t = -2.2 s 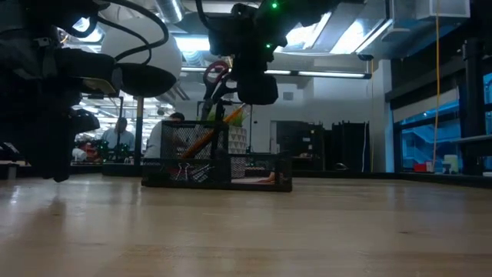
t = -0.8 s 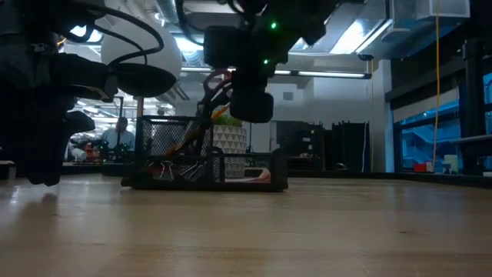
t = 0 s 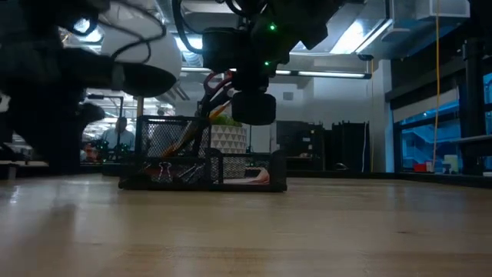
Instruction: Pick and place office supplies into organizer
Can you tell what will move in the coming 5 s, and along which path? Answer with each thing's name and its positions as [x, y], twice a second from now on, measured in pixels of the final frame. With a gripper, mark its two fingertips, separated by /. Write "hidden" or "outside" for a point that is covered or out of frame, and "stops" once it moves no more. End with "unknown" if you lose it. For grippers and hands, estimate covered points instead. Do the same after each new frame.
red and black scissors: [208, 108] [204, 108] [202, 105] [200, 103] [198, 104] [196, 106] [193, 110] [189, 113] [183, 119] [180, 121] [178, 122]
black mesh desk organizer: [199, 160] [193, 159] [192, 159] [188, 159] [184, 160] [179, 160] stops
orange pencil: [191, 137] [186, 136] [184, 136] [181, 136] [179, 138] [178, 139] [177, 140] [176, 141] [172, 141] stops
robot's left gripper: [69, 177]/[59, 178] [141, 91]/[141, 89] [178, 72]/[179, 64] [199, 85]/[202, 75] [209, 83]/[210, 77] [209, 80]/[209, 79] [203, 84]/[204, 83] [197, 89]/[197, 88] [192, 98]/[192, 96] [194, 96]/[194, 94] [179, 41]/[180, 33]
robot's right gripper: [238, 88]/[238, 85] [235, 85]/[235, 83] [232, 81]/[232, 78] [228, 81]/[228, 79] [227, 81]/[227, 79] [225, 81]/[226, 71] [230, 42]/[234, 27] [271, 56]/[274, 51] [298, 79]/[302, 72] [313, 70]/[317, 67] [326, 69]/[330, 66]

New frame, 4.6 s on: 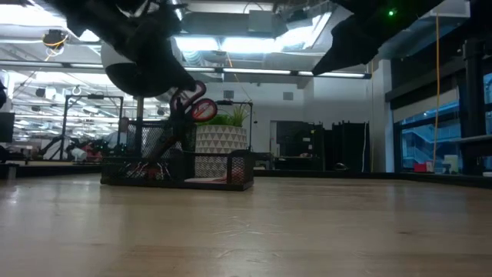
robot's left gripper: [196, 92]/[196, 88] [167, 36]/[168, 30] [136, 40]/[135, 32] [129, 55]/[129, 47] [132, 61]/[133, 54] [135, 79]/[136, 72] [135, 82]/[136, 77] stops
robot's right gripper: [315, 71]/[320, 68] [331, 68]/[334, 66] [352, 64]/[352, 66] [373, 75]/[374, 78] [386, 76]/[387, 79] [384, 81]/[386, 85] [380, 82]/[381, 85] stops

